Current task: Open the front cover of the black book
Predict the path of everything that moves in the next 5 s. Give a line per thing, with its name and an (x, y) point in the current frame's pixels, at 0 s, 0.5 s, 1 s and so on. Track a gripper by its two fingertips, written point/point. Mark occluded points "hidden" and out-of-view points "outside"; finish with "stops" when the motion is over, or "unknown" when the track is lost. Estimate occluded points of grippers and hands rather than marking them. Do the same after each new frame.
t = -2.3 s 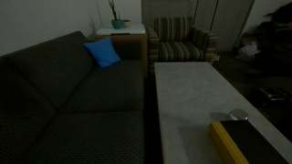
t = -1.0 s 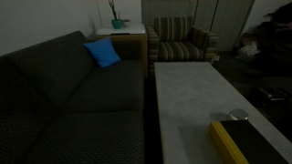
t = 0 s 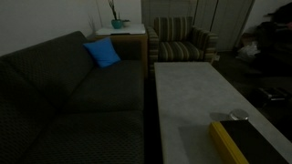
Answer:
gripper: outside outside outside outside outside outside outside/(281, 134) outside/(281, 138) (286, 137)/(283, 137) (275, 141)/(275, 141) (272, 145)/(272, 145)

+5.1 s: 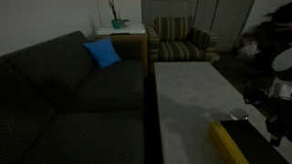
gripper: (275, 145)/(274, 145) (279, 142)/(279, 142) (269, 139)/(269, 139) (265, 138)/(265, 138) (264, 139)/(264, 139) (263, 137)/(263, 137) (265, 136)/(265, 136) (265, 134)/(265, 134) (262, 132)/(262, 132) (262, 131)/(262, 131) (267, 129)/(267, 129)

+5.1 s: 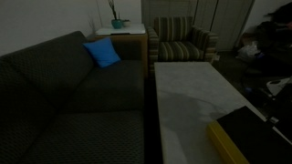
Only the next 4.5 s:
black book with yellow spine: (250, 142) (250, 141) (250, 141) (250, 140) (250, 139) (250, 139) (246, 140) (238, 144) (230, 146) (230, 146)
gripper: (267, 129)/(267, 129) (266, 129)/(266, 128) (260, 130)/(260, 130) (259, 129)/(259, 129) (259, 128)/(259, 128) (253, 131)/(253, 131) (225, 127)/(225, 127) (211, 130)/(211, 130) (217, 126)/(217, 125) (236, 122)/(236, 122)

